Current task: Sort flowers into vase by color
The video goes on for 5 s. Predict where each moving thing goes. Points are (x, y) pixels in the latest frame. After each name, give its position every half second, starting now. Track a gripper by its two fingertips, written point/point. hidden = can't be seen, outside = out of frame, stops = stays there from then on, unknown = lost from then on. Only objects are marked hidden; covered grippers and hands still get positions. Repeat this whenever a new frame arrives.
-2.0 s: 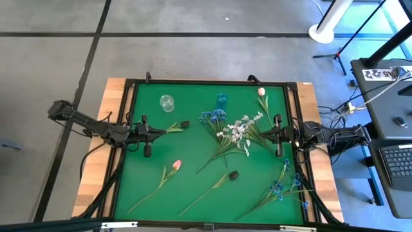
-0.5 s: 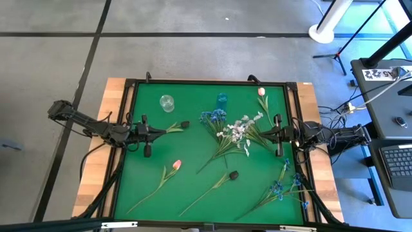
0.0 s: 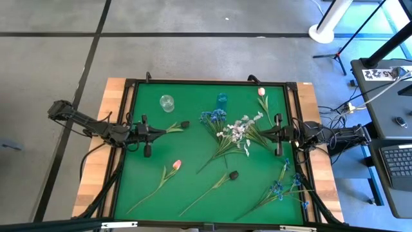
pink tulip: (266, 110) (266, 110) (266, 110) (266, 110) (266, 110) (266, 110) (266, 110) (266, 110) (266, 109) (265, 104) (260, 79)
robot's right gripper: (259, 133)/(259, 133) (259, 132)/(259, 132) (258, 132)/(258, 132) (261, 119)/(261, 119) (268, 112)/(268, 112) (266, 109)/(266, 109) (268, 101)/(269, 101) (269, 115)/(272, 113) (265, 113)/(270, 110) (269, 114)/(269, 113) (259, 94)/(259, 94)

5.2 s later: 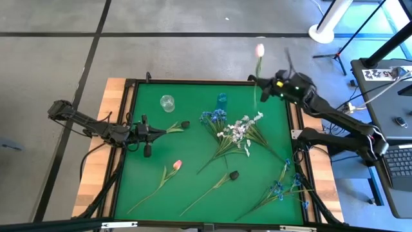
pink tulip: (258, 69) (243, 69) (232, 70) (230, 78) (235, 90) (235, 94) stops
robot's left gripper: (166, 133)/(166, 133) (166, 133)/(166, 133) (166, 133)/(166, 133) (166, 133)/(166, 133) (166, 133)/(166, 133) (166, 133)/(166, 133) (164, 130)/(164, 130) (177, 138)/(177, 138) (213, 153)/(213, 154) (210, 152)/(212, 159) (210, 155)/(212, 161)
robot's right gripper: (255, 78)/(255, 78) (234, 76)/(235, 76) (228, 77)/(228, 77) (226, 85)/(228, 81) (245, 93)/(251, 83) (267, 112)/(264, 100) (261, 126)/(257, 116) (262, 122)/(259, 110) (269, 119)/(266, 106) (267, 119)/(265, 107) (266, 116)/(265, 105)

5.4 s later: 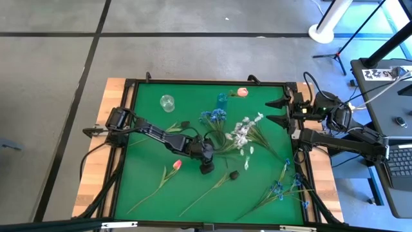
pale pink blossom bunch: (232, 146) (216, 138) (200, 129) (205, 89) (231, 65) (232, 67) (233, 67) (238, 64) (242, 63) stops
robot's left gripper: (212, 155)/(212, 156) (204, 139)/(204, 140) (194, 134)/(194, 134) (208, 102)/(208, 103) (226, 83)/(226, 83) (228, 84)/(228, 85) (227, 81)/(227, 82) (236, 84)/(236, 84) (234, 80)/(234, 80) stops
robot's right gripper: (266, 116)/(265, 105) (266, 116)/(265, 105) (266, 116)/(265, 105) (265, 112)/(266, 101) (257, 113)/(259, 102) (258, 113)/(260, 102) (258, 113)/(260, 102) (258, 113)/(260, 102) (258, 114)/(259, 103) stops

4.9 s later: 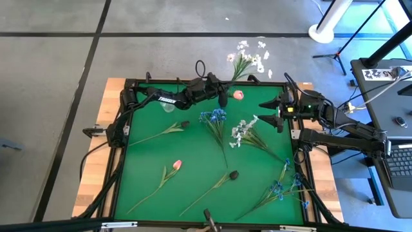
pink tulip: (231, 97) (224, 95) (217, 93) (210, 97) (216, 97) (219, 96) stops
pale pink blossom bunch: (245, 66) (235, 64) (225, 61) (221, 67) (220, 66) (213, 69) (208, 73) (207, 79) (206, 82) stops
blue glass vase: (221, 102) (216, 102) (211, 102) (207, 103) stops
robot's left gripper: (233, 82)/(233, 83) (231, 82)/(231, 82) (218, 80)/(218, 80) (213, 85)/(214, 85) (214, 89)/(215, 92) (212, 88)/(214, 95) (210, 89)/(213, 96) (202, 88)/(206, 97) (182, 103)/(186, 113) (158, 126)/(161, 134) (164, 128)/(166, 134)

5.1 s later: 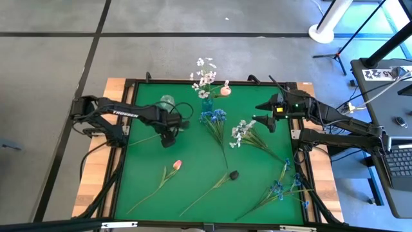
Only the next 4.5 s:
black tulip: (166, 131) (167, 131) (168, 131) (169, 131) (169, 131) (169, 132) (172, 129) (174, 103) (169, 93) (164, 83)
robot's left gripper: (165, 129)/(167, 135) (161, 128)/(164, 132) (166, 126)/(166, 126) (165, 127)/(165, 127) (164, 130)/(167, 134) (164, 134)/(165, 136) (170, 135)/(170, 135) (176, 103)/(176, 103) (165, 78)/(165, 78) (164, 80)/(164, 80)

